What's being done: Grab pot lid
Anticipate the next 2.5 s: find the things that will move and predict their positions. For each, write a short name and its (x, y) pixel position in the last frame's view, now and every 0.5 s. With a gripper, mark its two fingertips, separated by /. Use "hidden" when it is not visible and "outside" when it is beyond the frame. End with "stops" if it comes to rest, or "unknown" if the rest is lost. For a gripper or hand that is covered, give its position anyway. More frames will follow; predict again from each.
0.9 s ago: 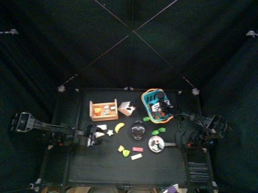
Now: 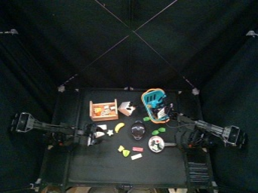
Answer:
robot's right gripper: (149, 109)/(155, 105) (145, 124)/(148, 117) (139, 134)/(141, 126) (136, 133)/(139, 125) stops

